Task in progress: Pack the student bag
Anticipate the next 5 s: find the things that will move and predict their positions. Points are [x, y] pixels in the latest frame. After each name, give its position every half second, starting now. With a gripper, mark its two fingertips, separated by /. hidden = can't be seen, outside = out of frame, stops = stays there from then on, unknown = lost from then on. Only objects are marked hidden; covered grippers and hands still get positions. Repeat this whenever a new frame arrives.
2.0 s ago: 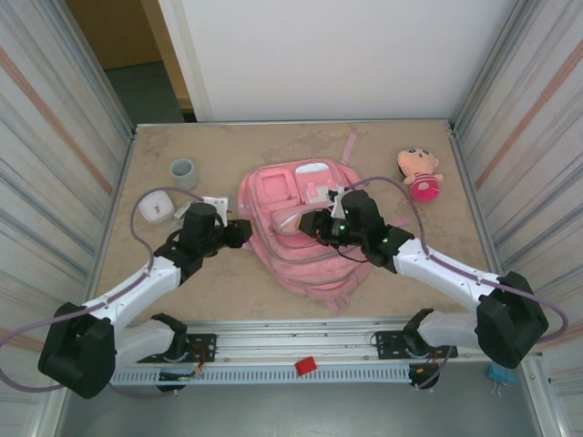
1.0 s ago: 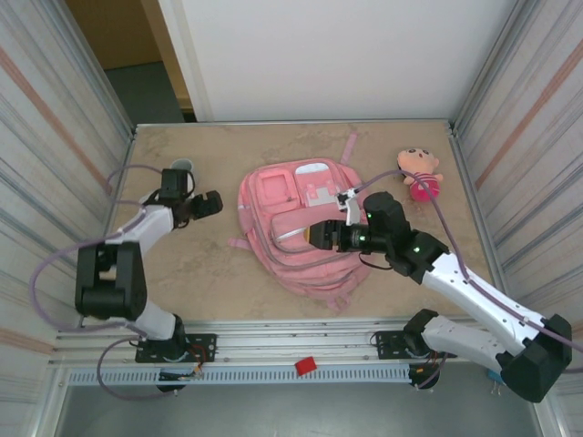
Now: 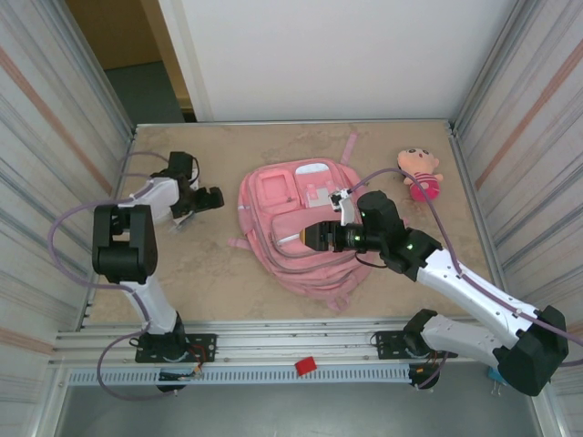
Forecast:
clear plastic stationery case: [183, 218] [187, 224] [191, 230] [195, 236] [197, 239] [200, 242] [200, 244] [200, 245] [211, 245] [222, 244] [233, 244]
robot's left gripper: [190, 210]/[219, 203] [199, 220]/[228, 212] [187, 217]/[215, 209] [186, 234]/[214, 226] [186, 242]/[215, 241] [195, 234]/[217, 235] [199, 230]/[210, 230] [190, 234]/[211, 234] [193, 238]/[209, 237] [201, 235]/[215, 233] [222, 235]/[230, 228]
robot's right gripper: [301, 234]/[314, 233] [301, 234]/[314, 233] [304, 234]/[316, 233] [305, 233]/[318, 232] [303, 234]/[316, 233] [304, 234]/[317, 233] [302, 237]/[315, 235] [291, 244]/[305, 241] [289, 242]/[302, 239] [288, 239]/[301, 236] [258, 257]/[273, 252]

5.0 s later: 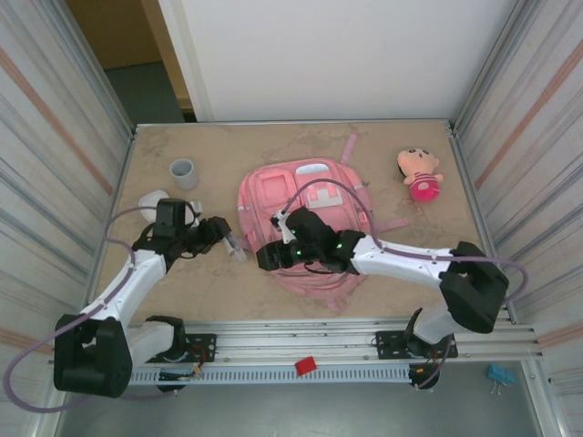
clear plastic stationery case: [233, 244] [237, 242] [241, 240] [270, 226] [335, 194] [355, 200] [366, 207] [368, 223] [353, 243] [333, 238] hidden
robot's left gripper: [222, 235]/[230, 228] [230, 240]/[236, 231] [233, 237]/[239, 228] [229, 234]/[244, 220] [263, 234]/[285, 247] [298, 234]/[313, 261] [302, 234]/[309, 245] [305, 228]/[306, 229] [305, 222]/[306, 223] [310, 220]/[311, 221] [313, 219]/[314, 220]
robot's right gripper: [258, 257]/[272, 252] [244, 254]/[256, 250] [242, 251]/[247, 249] [261, 248]/[266, 247] [332, 211]/[336, 212] [359, 220]/[363, 222] [361, 223]/[364, 225] [370, 239]/[374, 241] [352, 257]/[355, 260] [328, 244]/[330, 248] [315, 227]/[317, 232]

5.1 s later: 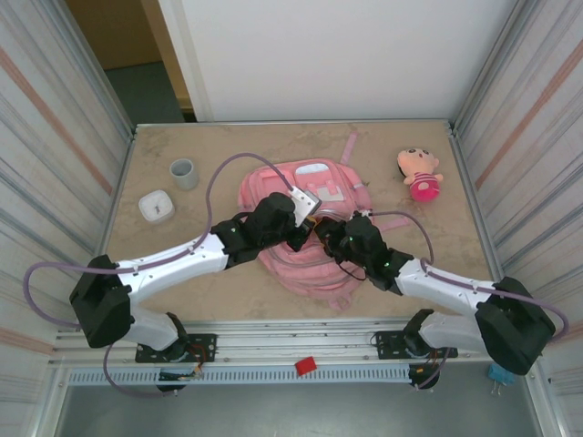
robot's left gripper: [313, 219]/[314, 220] [312, 219]/[313, 220] [312, 219]/[314, 220] [313, 219]/[314, 220] [312, 219]/[313, 220] [311, 216]/[312, 217] [309, 218]/[319, 228] [251, 209]/[264, 221] [261, 230]/[264, 250] [272, 240]/[273, 251] [273, 243]/[273, 251]
robot's right gripper: [315, 226]/[317, 232] [311, 226]/[316, 237] [315, 234]/[319, 240] [312, 236]/[314, 239] [300, 230]/[303, 234] [313, 227]/[323, 236] [326, 211]/[333, 224] stops

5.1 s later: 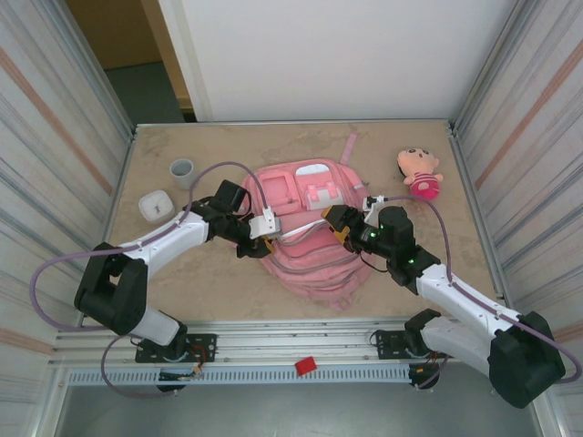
robot's left gripper: [273, 242]/[274, 250] [274, 245]/[275, 247] [273, 246]/[274, 246] [275, 248]/[275, 249] [284, 258]/[284, 259] [287, 247]/[287, 263] [282, 234]/[282, 253] [287, 238]/[286, 251] [282, 252]/[282, 252] [282, 255]/[282, 256] [285, 255]/[286, 256]
robot's right gripper: [324, 212]/[331, 226] [319, 221]/[327, 234] [299, 239]/[305, 247] [301, 240]/[302, 242] [298, 236]/[299, 237] [299, 234]/[300, 236] [302, 236]/[303, 238] [300, 236]/[302, 238] [296, 233]/[300, 237] [292, 247]/[302, 249] [303, 262]/[314, 261]

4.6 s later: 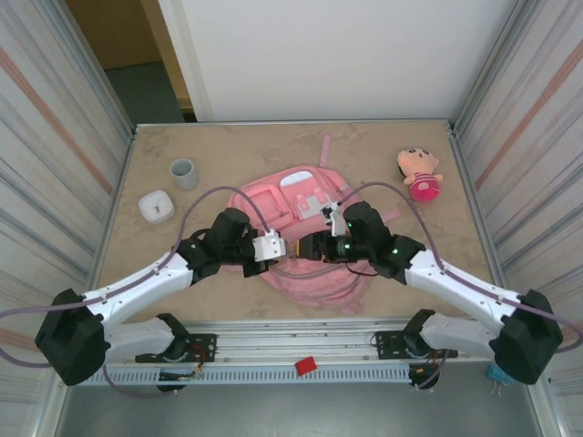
robot's left gripper: [282, 255]/[282, 255] [286, 256]/[286, 257] [288, 259]/[288, 259] [284, 251]/[286, 271] [288, 251]/[288, 262] [289, 255]/[289, 259] [289, 255]/[289, 258] stops
robot's right gripper: [296, 248]/[306, 250] [300, 266]/[311, 265] [298, 268]/[307, 267] [300, 265]/[307, 264] [301, 262]/[307, 262] [299, 261]/[308, 261] [299, 265]/[306, 264] [307, 264]/[309, 263] [314, 261]/[321, 261] [318, 261]/[320, 261] [334, 256]/[335, 256]

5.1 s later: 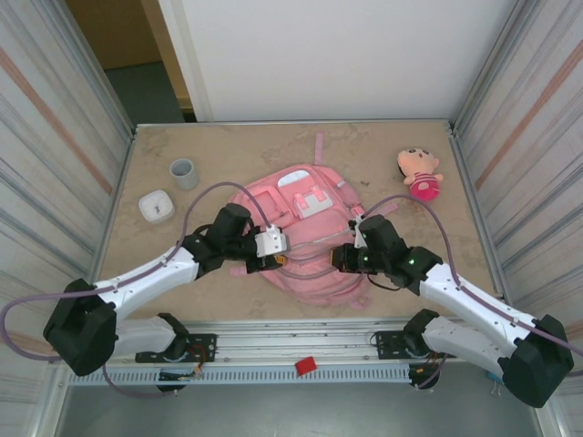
pink backpack: [304, 236] [303, 236] [299, 235] [295, 237] [291, 238] stops
robot's left gripper: [285, 246]/[286, 259] [311, 248]/[310, 265] [309, 259]/[309, 261] [280, 250]/[281, 261] [303, 254]/[302, 271] [301, 252]/[301, 256] [281, 249]/[283, 261] [304, 250]/[305, 264] [306, 252]/[306, 254] stops
robot's right gripper: [332, 258]/[333, 258] [326, 264]/[327, 264] [326, 262]/[328, 262] [325, 261]/[326, 261] [319, 265]/[321, 265] [327, 256]/[328, 256] [323, 260]/[324, 260] [321, 262]/[322, 262] [330, 253]/[331, 253] [325, 259]/[326, 259] [333, 250]/[334, 250]

